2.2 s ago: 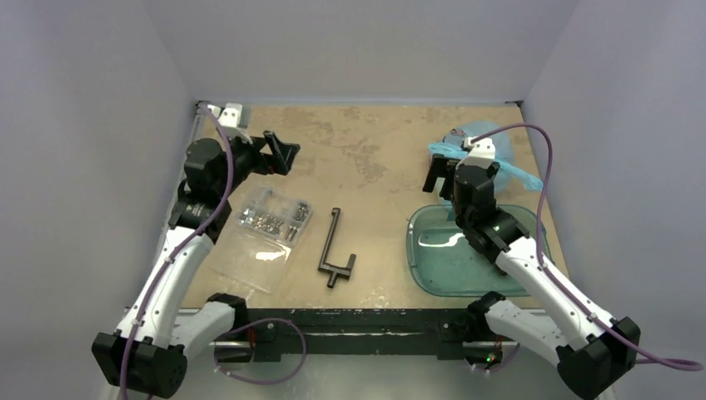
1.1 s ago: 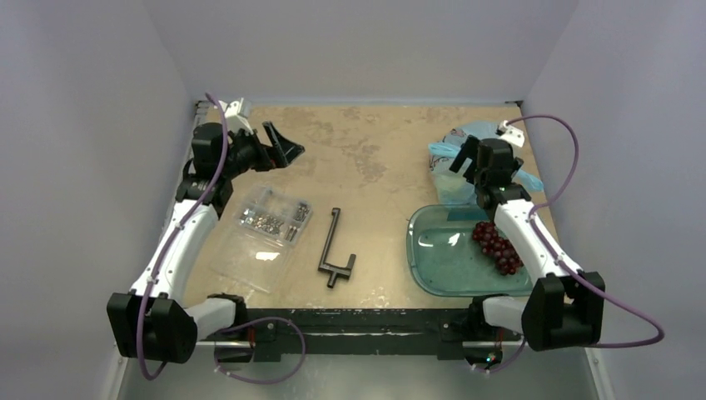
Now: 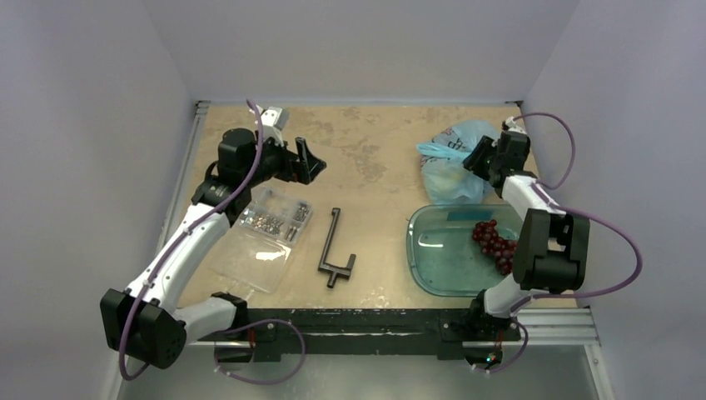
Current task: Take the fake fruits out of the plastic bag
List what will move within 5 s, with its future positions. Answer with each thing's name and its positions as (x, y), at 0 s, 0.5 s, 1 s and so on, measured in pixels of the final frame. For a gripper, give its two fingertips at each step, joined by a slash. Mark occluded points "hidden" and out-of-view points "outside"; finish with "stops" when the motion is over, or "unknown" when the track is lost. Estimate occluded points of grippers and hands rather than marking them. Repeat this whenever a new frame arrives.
light blue plastic bag: (459, 164) (425, 171) (388, 186) (371, 192) (373, 192) (374, 192) (374, 192) (374, 192) stops
robot's left gripper: (298, 156)/(324, 163) (309, 168)/(333, 174) (337, 158)/(357, 167) (346, 175)/(364, 181) (355, 177)/(369, 182) (367, 195)/(378, 200) (360, 187)/(377, 195) (367, 193)/(368, 193) (368, 194)/(368, 194) (363, 190)/(363, 190) (357, 182)/(357, 182)
robot's right gripper: (465, 161)/(474, 165) (423, 165)/(426, 165) (380, 181)/(382, 182) (360, 187)/(370, 191) (377, 187)/(391, 188) (392, 173)/(405, 176) (383, 181)/(396, 185) (380, 181)/(392, 185) (383, 179)/(391, 183) (387, 179)/(387, 179) (409, 169)/(409, 169)

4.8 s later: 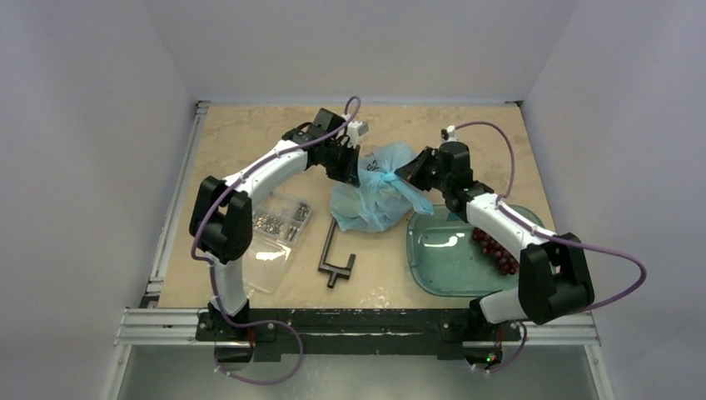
light blue plastic bag: (377, 190) (383, 188) (384, 190) (383, 193) (383, 194) (385, 194) (384, 193) (385, 191) (386, 189) (389, 186) (394, 187)
robot's left gripper: (359, 184)/(359, 184) (355, 181)/(355, 181) (352, 170)/(362, 173) (383, 152)/(396, 161) (384, 178)/(390, 183) (367, 189)/(367, 189) (365, 182)/(365, 182) (367, 186)/(367, 186) (370, 189)/(370, 189) (369, 185)/(369, 185) (373, 184)/(373, 184)
robot's right gripper: (397, 171)/(397, 171) (431, 165)/(431, 165) (429, 171)/(429, 171) (426, 175)/(426, 175) (425, 176)/(425, 176) (430, 174)/(430, 174) (429, 168)/(429, 168) (422, 154)/(422, 154) (415, 135)/(415, 135) (427, 140)/(427, 140) (440, 149)/(446, 152)

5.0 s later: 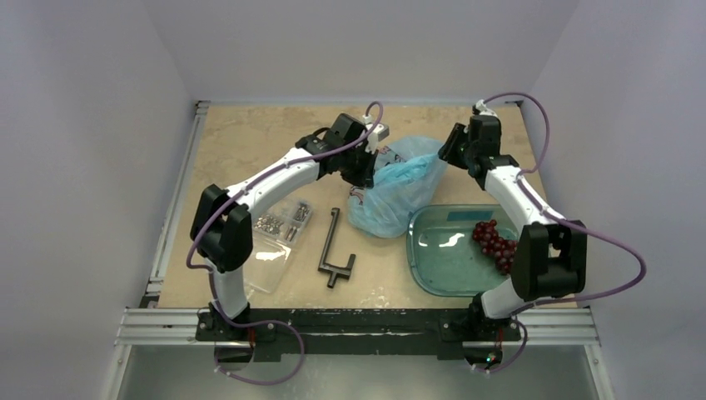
robot's left gripper: (373, 185)/(373, 185) (377, 188)/(377, 188) (378, 189)/(378, 189) (379, 187)/(379, 187) (379, 187)/(379, 187) (377, 189)/(377, 189) (376, 189)/(376, 189) (376, 183)/(376, 183) (376, 183)/(377, 183) (356, 164)/(372, 169) (349, 164)/(367, 171)
robot's right gripper: (439, 151)/(447, 153) (415, 162)/(423, 167) (403, 168)/(409, 176) (403, 171)/(408, 178) (407, 169)/(409, 172) (409, 165)/(409, 165) (430, 149)/(430, 149) (440, 145)/(440, 145) (439, 137)/(448, 146) (390, 155)/(409, 167) (387, 154)/(400, 163)

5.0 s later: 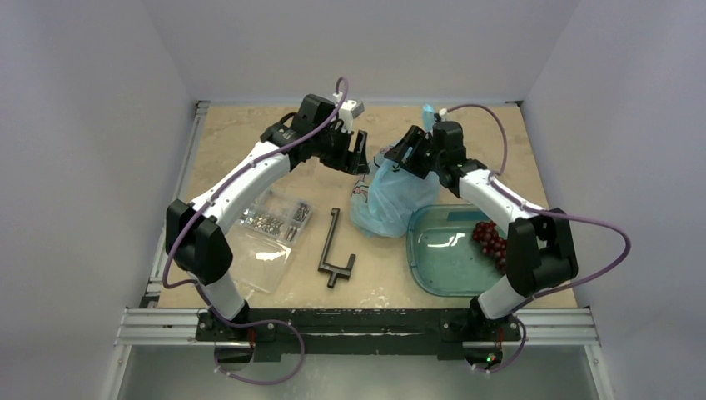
green fake fruit: hidden hidden hidden hidden hidden (402, 179) (401, 179) (399, 178) (398, 177) (392, 174) (385, 166)
robot's left gripper: (349, 164)/(367, 171) (344, 158)/(361, 163) (326, 137)/(339, 137) (358, 164)/(368, 161) (382, 186)/(389, 187) (392, 199)/(394, 199) (392, 195)/(392, 195) (391, 193)/(391, 193) (388, 191)/(388, 191) (384, 184)/(384, 184) (361, 160)/(361, 160)
robot's right gripper: (387, 154)/(400, 163) (379, 152)/(379, 152) (357, 175)/(357, 175) (354, 218)/(356, 215) (358, 241)/(369, 227) (363, 255)/(369, 250) (360, 247)/(382, 239) (377, 226)/(407, 227) (387, 209)/(416, 213) (388, 193)/(415, 198) (424, 181)/(424, 181)

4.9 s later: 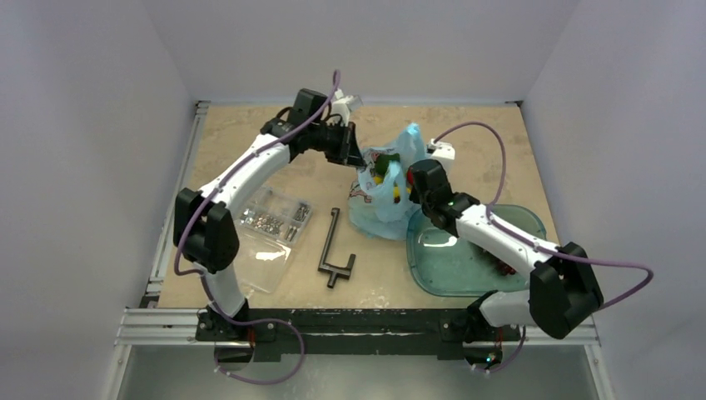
light blue plastic bag: (388, 187) (383, 162) (378, 162) (375, 163) (374, 163) (372, 168) (372, 177) (371, 183) (369, 183) (368, 185) (386, 178)
red fake fruit: (409, 177) (390, 144) hidden hidden (375, 150) (375, 148) (374, 150) hidden (368, 154) (369, 155) (383, 160)
green fake fruit: (385, 166) hidden hidden hidden hidden (368, 166) (366, 168) (364, 167) (364, 167) (366, 168) (372, 166)
robot's left gripper: (366, 166)/(366, 166) (337, 142)/(337, 142) (346, 144)/(346, 144) (349, 150)/(349, 150) (349, 150)/(349, 150) (355, 157)/(355, 157) (352, 162)/(352, 162) (348, 153)/(348, 153) stops
robot's right gripper: (418, 185)/(418, 185) (437, 136)/(437, 136) (423, 132)/(435, 132) (389, 132)/(417, 127) (368, 136)/(369, 136) (368, 204)/(368, 204) (354, 237)/(354, 237) (355, 263)/(374, 253) (357, 232)/(381, 219) (371, 190)/(387, 189) (442, 154)/(442, 154)

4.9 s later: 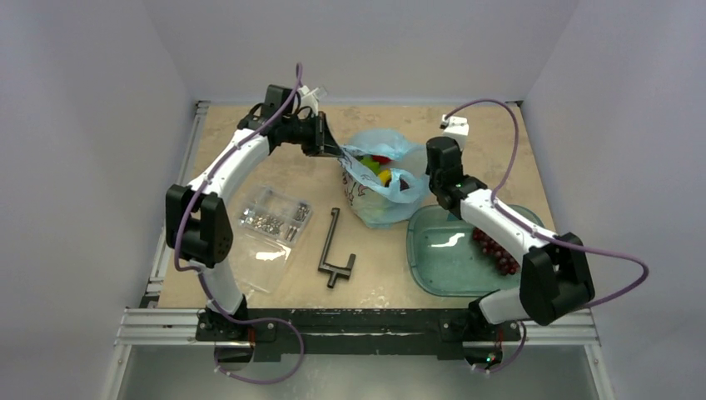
red fake fruit: (382, 161) (389, 148) (388, 143) hidden hidden hidden hidden hidden hidden (379, 150) hidden
green fake fruit: (371, 167) (379, 162) (383, 159) (378, 166) (378, 167) (379, 173) hidden hidden hidden (374, 168) (369, 171)
dark green fake fruit: hidden (367, 155) (365, 149) (359, 157) (357, 157) (355, 161) hidden (351, 164) hidden (356, 159) (355, 161)
yellow fake fruit: (384, 178) hidden hidden (398, 175) (397, 176) (385, 182) (386, 183) (387, 182) (387, 182) (381, 184) (375, 185)
robot's left gripper: (344, 154)/(344, 154) (337, 144)/(337, 144) (340, 140)/(340, 140) (343, 148)/(343, 148) (344, 148)/(344, 148) (342, 151)/(342, 151) (335, 156)/(343, 153) (312, 139)/(337, 157) (347, 151)/(362, 183) (381, 125)/(381, 125) (359, 105)/(371, 109)
robot's right gripper: (440, 157)/(440, 157) (452, 138)/(452, 138) (440, 125)/(444, 125) (425, 149)/(456, 154) (411, 194)/(423, 202) (382, 233)/(382, 233) (379, 229)/(390, 231) (370, 222)/(393, 223) (369, 228)/(391, 230) (377, 235)/(377, 235) (373, 246)/(373, 246)

